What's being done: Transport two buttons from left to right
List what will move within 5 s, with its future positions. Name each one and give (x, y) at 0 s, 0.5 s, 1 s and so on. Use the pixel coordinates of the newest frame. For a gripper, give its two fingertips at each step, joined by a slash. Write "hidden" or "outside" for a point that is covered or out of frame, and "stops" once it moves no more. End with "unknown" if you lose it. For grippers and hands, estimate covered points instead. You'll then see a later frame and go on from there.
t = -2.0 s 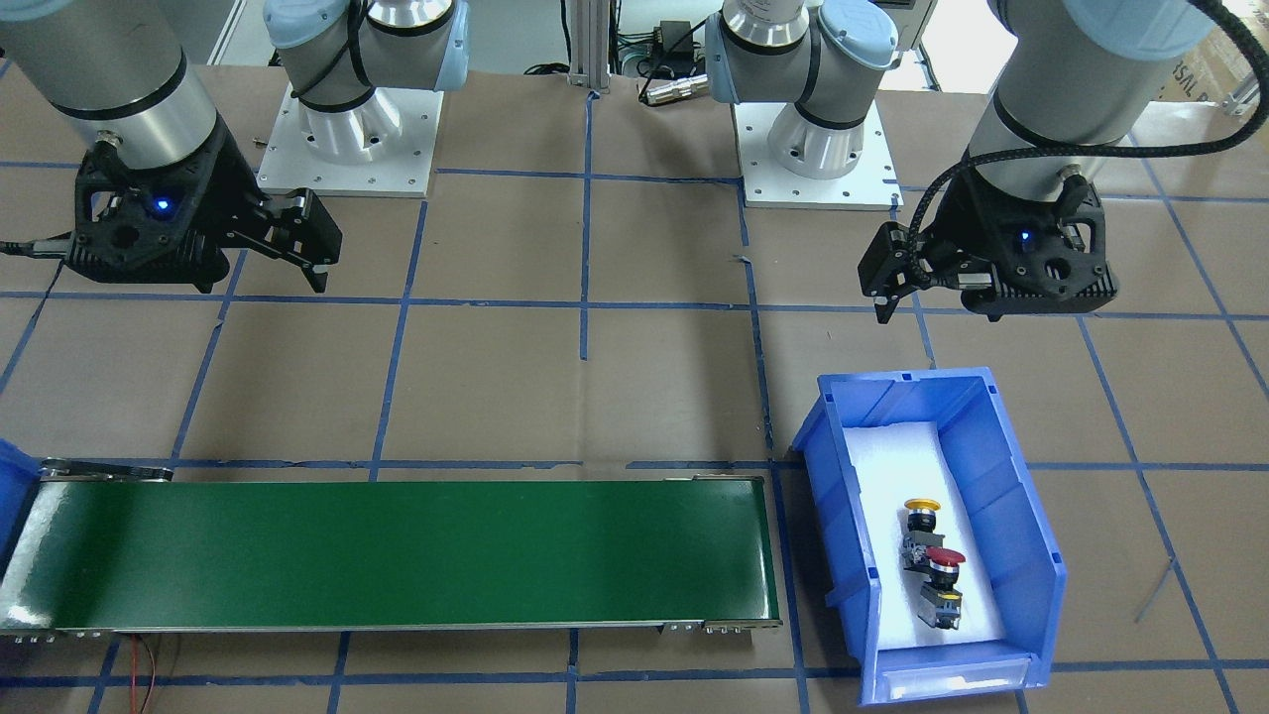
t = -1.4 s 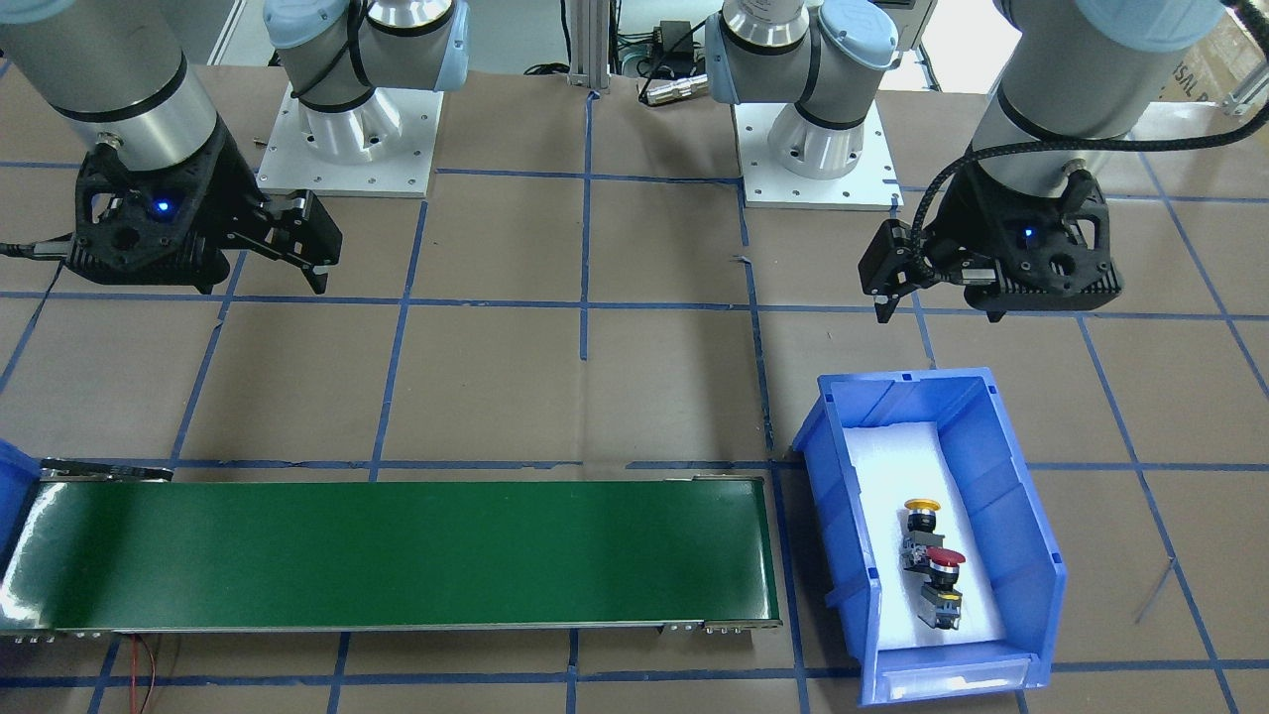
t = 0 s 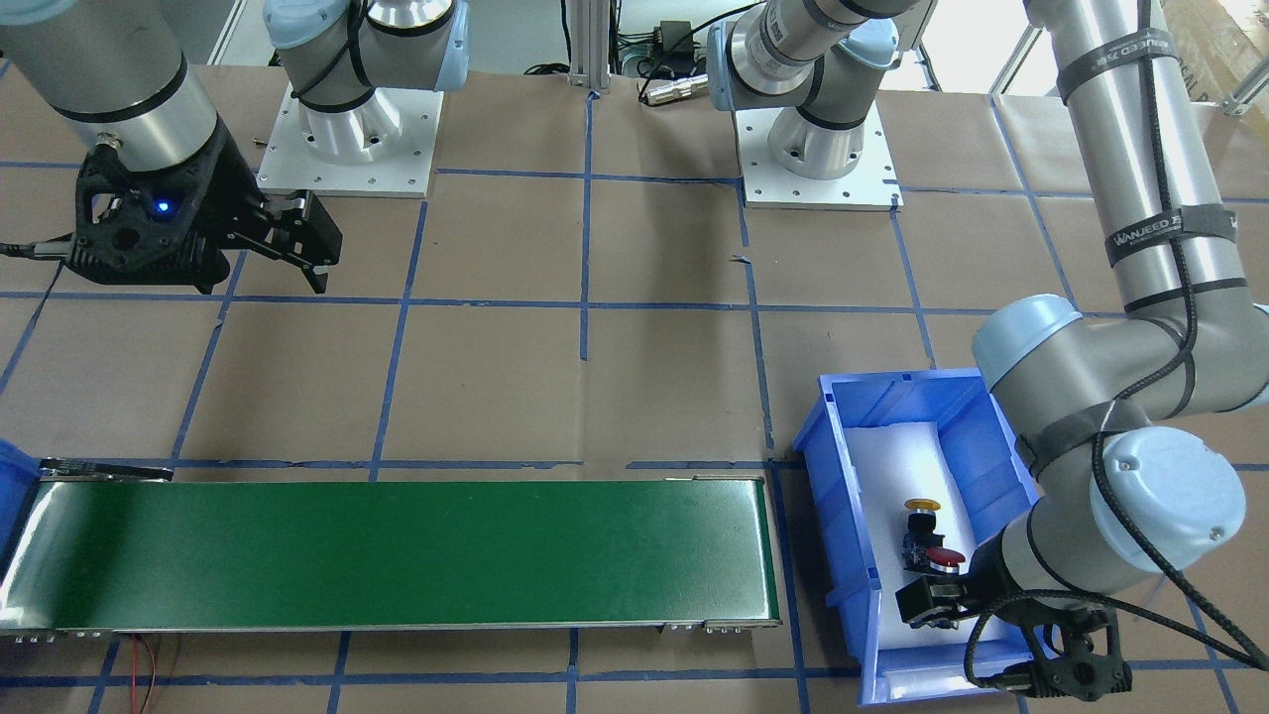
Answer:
red-capped push button: (942, 589) (942, 589) (942, 589) (941, 586) (936, 568) (931, 549) (889, 537) (751, 543) (670, 544) (631, 541) (593, 537)
robot's left gripper: (991, 607)/(908, 614) (977, 610)/(899, 616) (967, 604)/(900, 609) (951, 598)/(905, 602) (947, 600)/(920, 603) (978, 577)/(947, 579) (911, 530)/(877, 532) (755, 529)/(724, 535) (657, 552)/(627, 559) (631, 554)/(600, 562) (688, 551)/(605, 572)

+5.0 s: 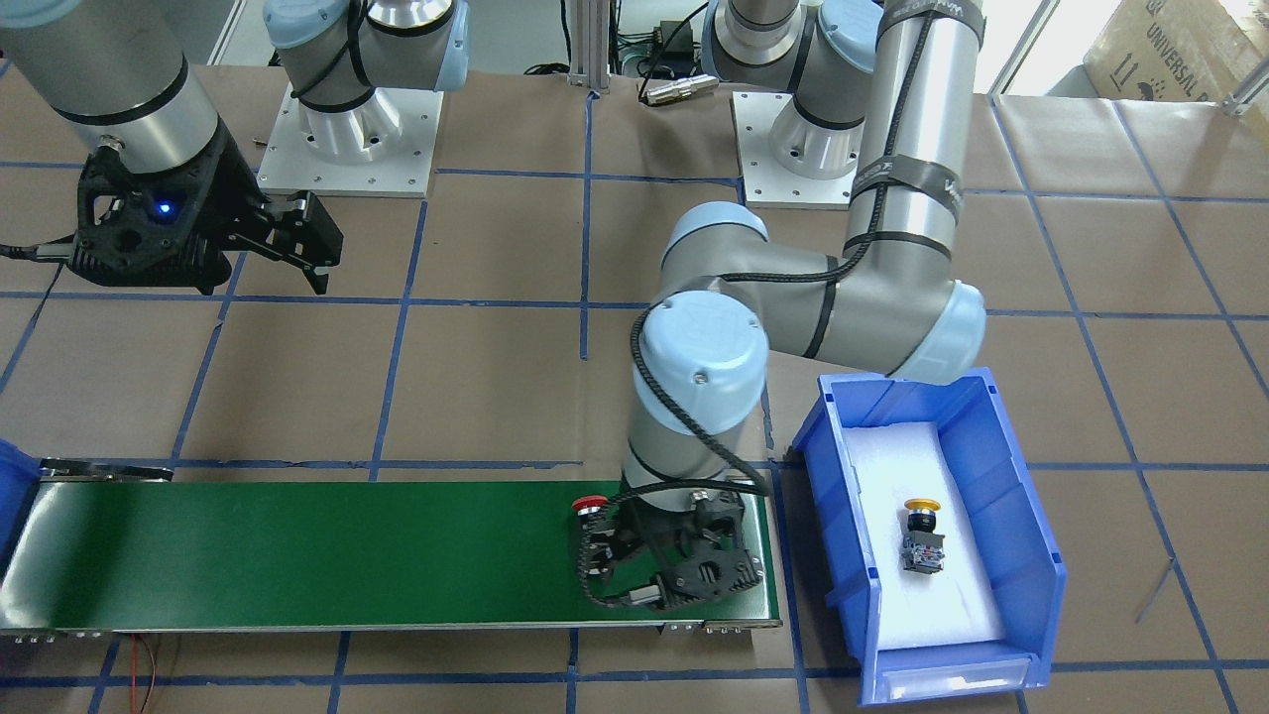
red-capped push button: (593, 537) (581, 537) (570, 537) (557, 537) (543, 537) (533, 537) hidden hidden hidden (393, 549) hidden
yellow-capped push button: (922, 535) (922, 535) (922, 535) (922, 535) (922, 535) (922, 535) (922, 535) (922, 535) (919, 523) (916, 508) (864, 511)
robot's left gripper: (688, 551)/(605, 572) (878, 566)/(790, 574) (969, 539)/(886, 536) (992, 533)/(917, 531) (974, 529)/(906, 528) (950, 529)/(892, 528) (940, 528)/(885, 527) (926, 529)/(894, 528) (967, 511)/(933, 510) (963, 468)/(924, 468) (842, 516)/(804, 518)
robot's right gripper: (321, 289)/(218, 290) (321, 296)/(218, 296) (352, 339)/(251, 342) (416, 422)/(319, 423) (494, 520)/(399, 521) (538, 563)/(450, 561) (550, 569)/(465, 568) (550, 569)/(470, 569) (519, 565)/(478, 565) (473, 568)/(442, 569) (305, 588)/(271, 589)

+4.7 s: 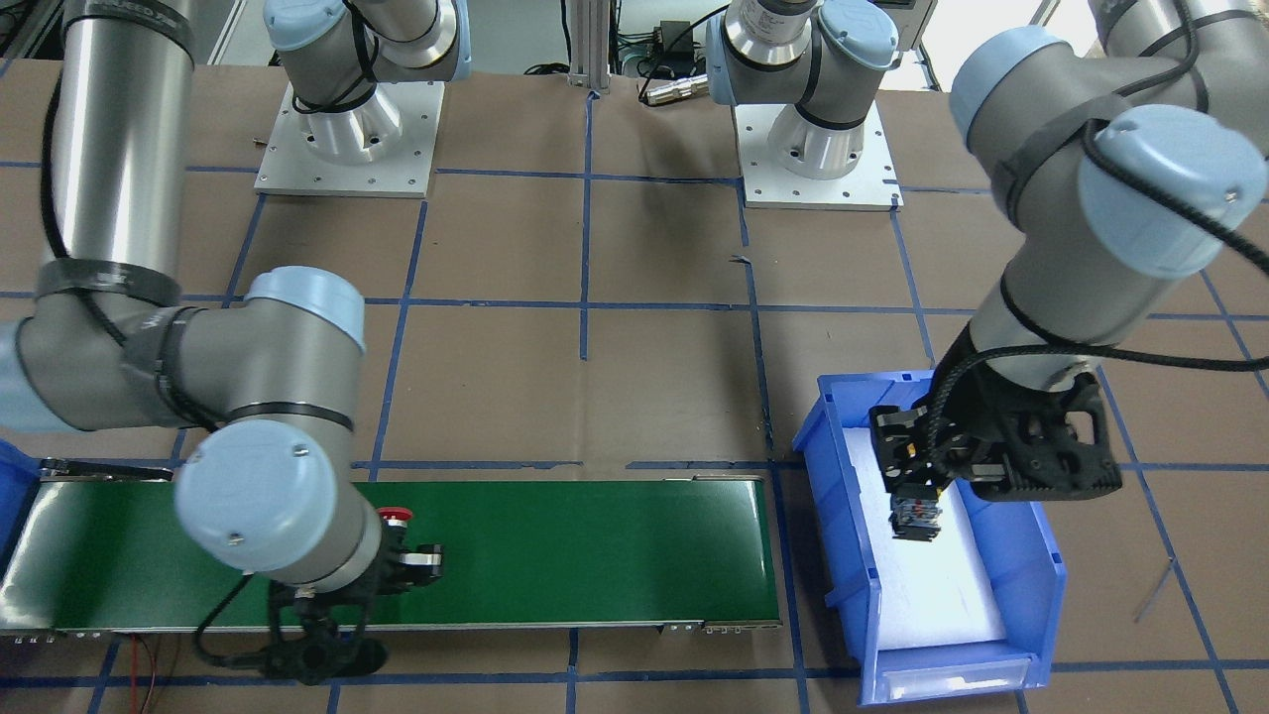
yellow-capped push button: (914, 502) (826, 518) (738, 534) (662, 547) (664, 546) (659, 546) (646, 547) (634, 547) (623, 547) (612, 547) (600, 547)
robot's left gripper: (923, 482)/(884, 483) (779, 533)/(742, 535) (686, 523)/(651, 530) (679, 529)/(632, 540) (743, 536)/(658, 551) (852, 505)/(763, 512) (962, 395)/(867, 406) (1016, 342)/(920, 357) (1015, 342)/(919, 357) (1004, 333)/(909, 347) (991, 338)/(895, 351)
robot's right gripper: (412, 578)/(380, 579) (219, 588)/(183, 588) (17, 556)/outside outside outside outside outside outside outside outside outside

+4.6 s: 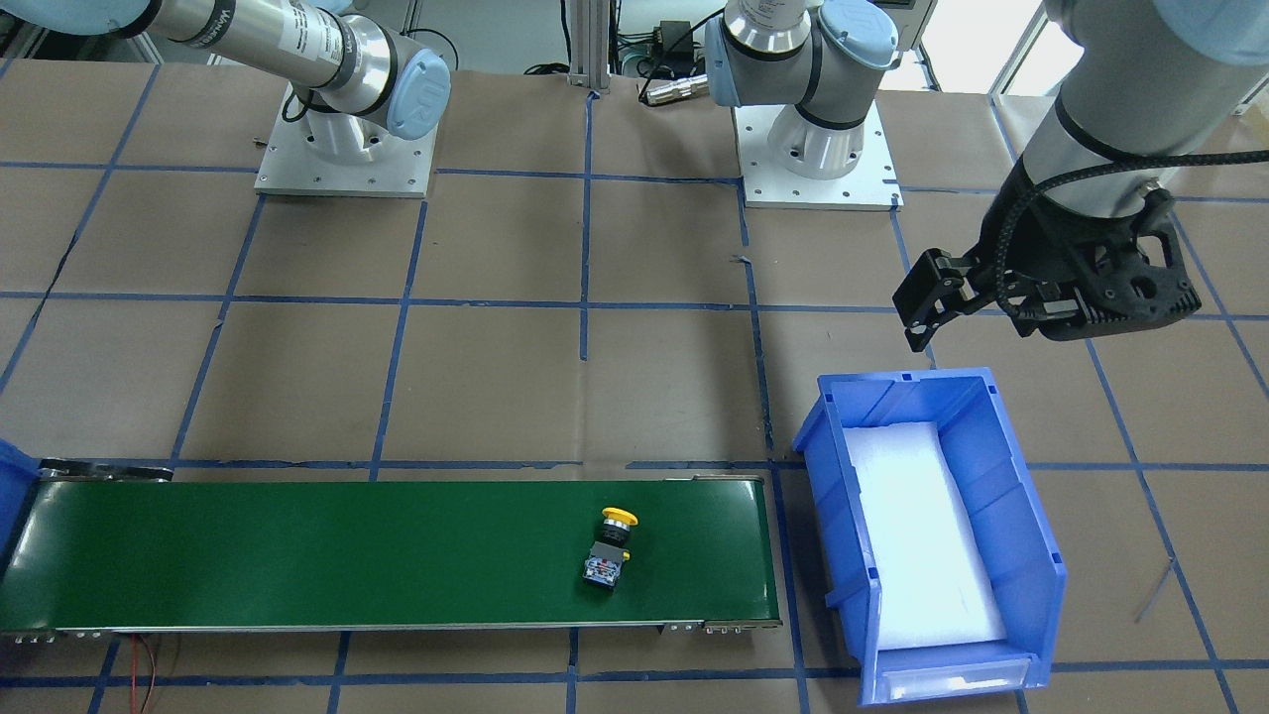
yellow-capped push button: (611, 547) (598, 547) (586, 547) (573, 547) (559, 547) (545, 547) (532, 547) (519, 547) (506, 547) (494, 548) (486, 549)
robot's left gripper: (1002, 334)/(907, 348) (990, 339)/(893, 351) (985, 342)/(889, 353) (976, 342)/(881, 353) stops
robot's right gripper: outside outside outside (107, 568)/(0, 573) (254, 573)/(159, 559) (379, 566)/(292, 543) (451, 554)/(371, 527) (490, 556)/(414, 527) (502, 564)/(426, 535) (507, 572)/(432, 544) (508, 578)/(437, 553)

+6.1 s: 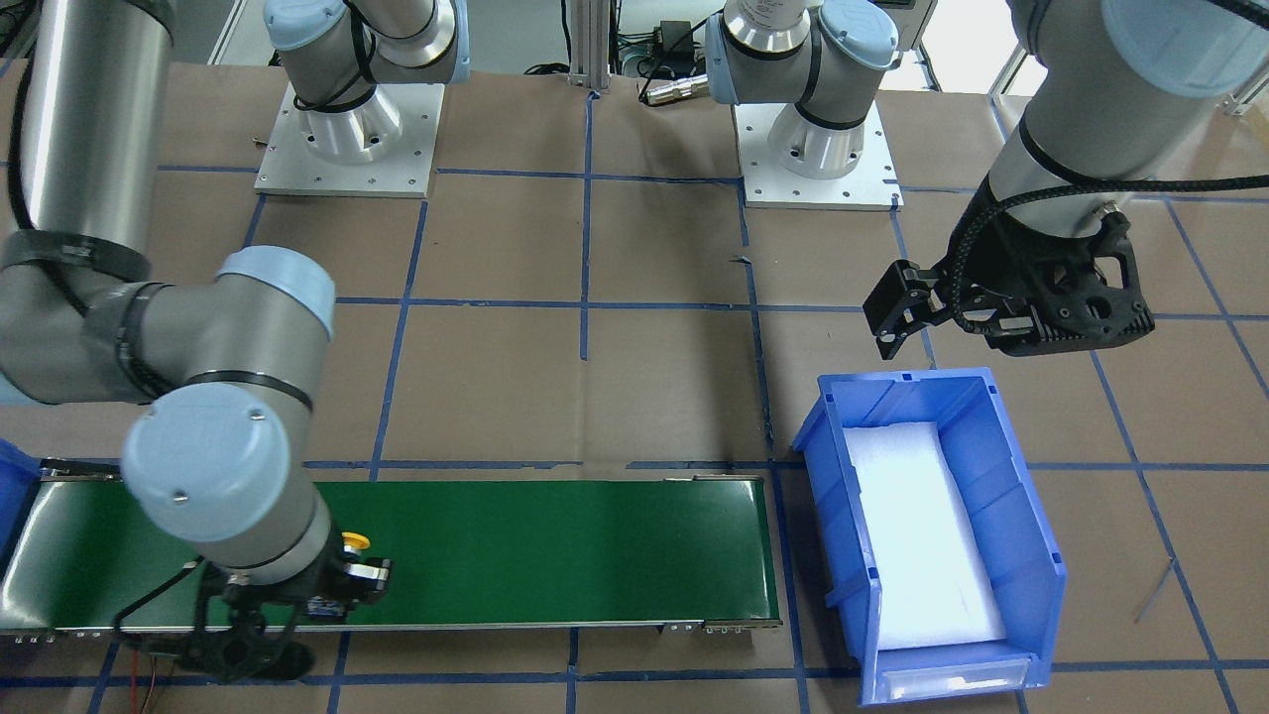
yellow-capped push button: (341, 571) (111, 556) hidden hidden hidden hidden hidden hidden hidden hidden hidden
robot's right gripper: (349, 598)/(308, 594) (118, 598)/(69, 600) outside outside outside outside outside outside outside outside outside

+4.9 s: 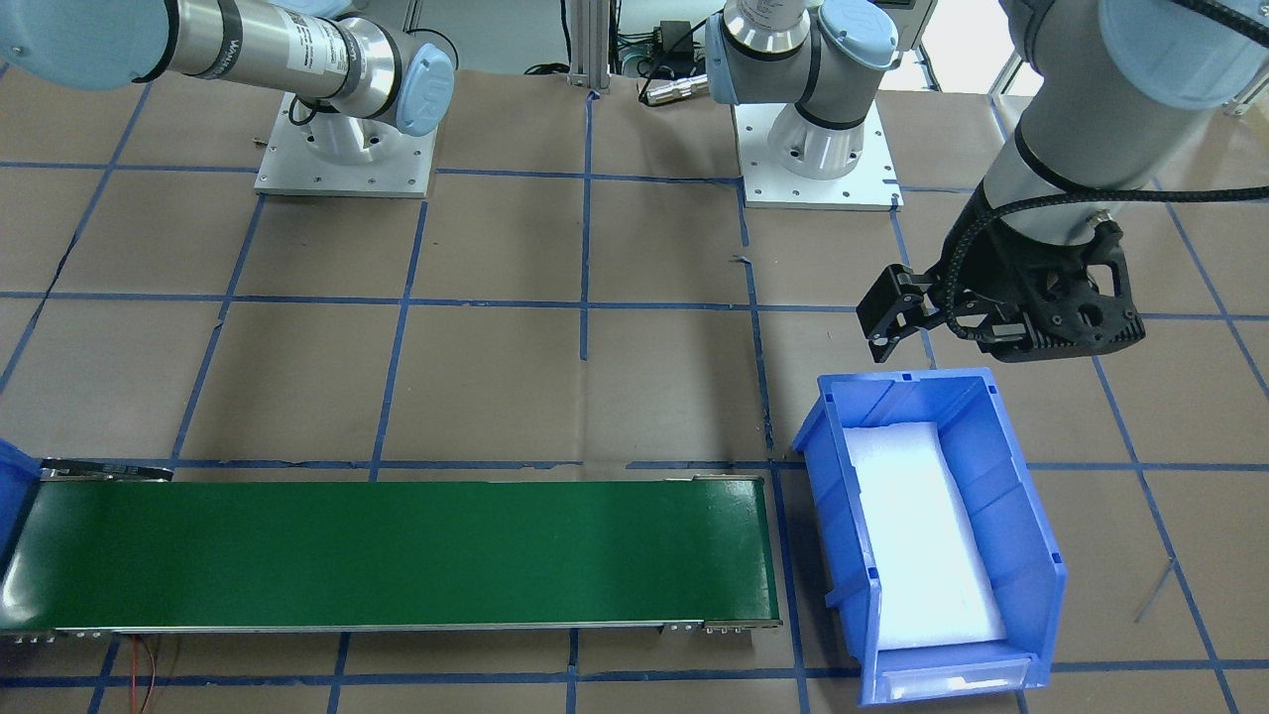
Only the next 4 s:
robot's right gripper: outside outside outside (67, 511)/outside (168, 341)/(44, 354) (254, 296)/(146, 308) (280, 289)/(173, 303) (310, 277)/(204, 294) (315, 281)/(209, 299)

